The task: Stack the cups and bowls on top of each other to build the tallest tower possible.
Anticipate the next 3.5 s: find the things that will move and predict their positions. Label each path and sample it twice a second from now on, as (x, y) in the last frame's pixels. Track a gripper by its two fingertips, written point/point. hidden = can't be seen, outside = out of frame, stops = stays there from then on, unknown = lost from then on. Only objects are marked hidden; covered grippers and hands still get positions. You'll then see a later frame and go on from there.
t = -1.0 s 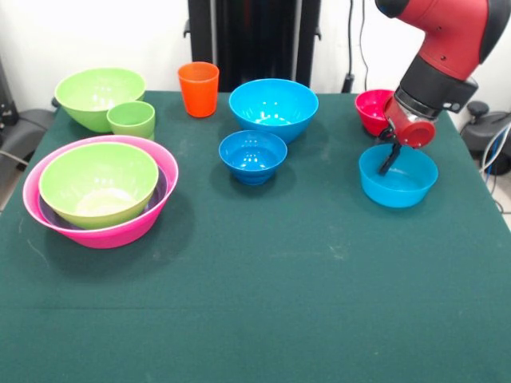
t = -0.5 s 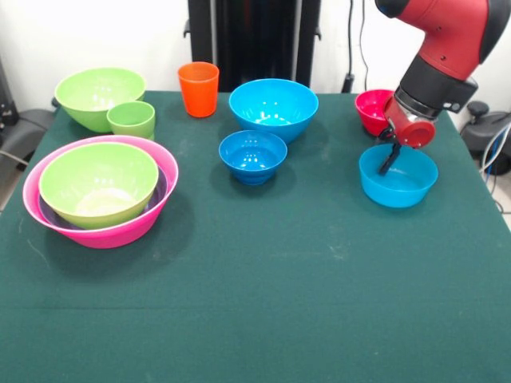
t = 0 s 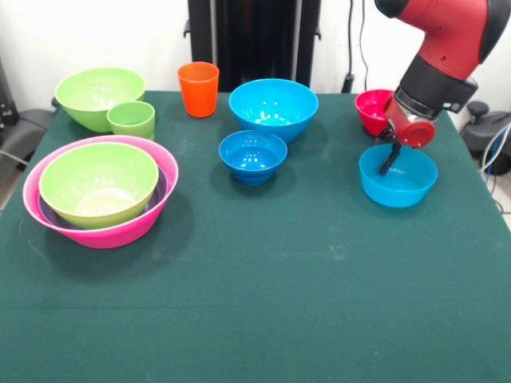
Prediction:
translucent blue bowl: (398, 176) (399, 176) (397, 174) (400, 174) (415, 170) (429, 158) (427, 136) (421, 125)
gripper: (377, 169)/(371, 155) (379, 169)/(373, 155) (379, 165)/(377, 161) (387, 163)/(387, 163) (397, 158)/(397, 158) (407, 149)/(407, 149) (404, 126)/(404, 126) (381, 100)/(381, 100)

